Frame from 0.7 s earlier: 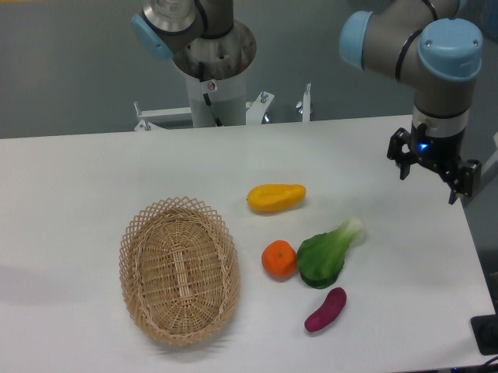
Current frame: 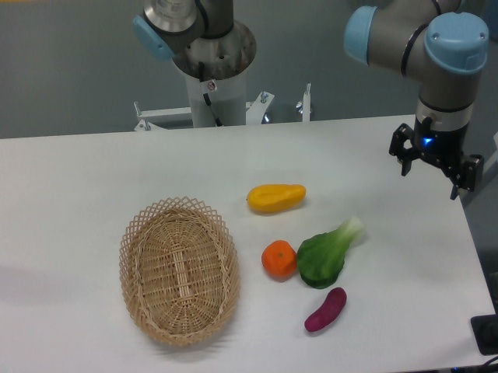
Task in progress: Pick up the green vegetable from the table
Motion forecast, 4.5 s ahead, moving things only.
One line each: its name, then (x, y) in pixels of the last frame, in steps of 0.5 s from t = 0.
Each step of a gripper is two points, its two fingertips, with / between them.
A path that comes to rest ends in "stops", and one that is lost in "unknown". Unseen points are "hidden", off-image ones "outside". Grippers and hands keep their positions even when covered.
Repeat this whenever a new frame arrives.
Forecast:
green bok choy: (328, 255) (328, 255) (328, 255) (328, 255) (328, 255) (328, 255) (341, 253) (370, 242) (395, 214) (405, 200)
gripper: (452, 193)/(408, 173) (441, 195)/(398, 174) (407, 207)/(370, 185) (384, 220)/(350, 197) (359, 235)/(330, 210) (354, 235)/(336, 219) (368, 230)/(356, 220) (399, 215)/(384, 205) (428, 186)/(411, 175) (436, 175)/(420, 163)

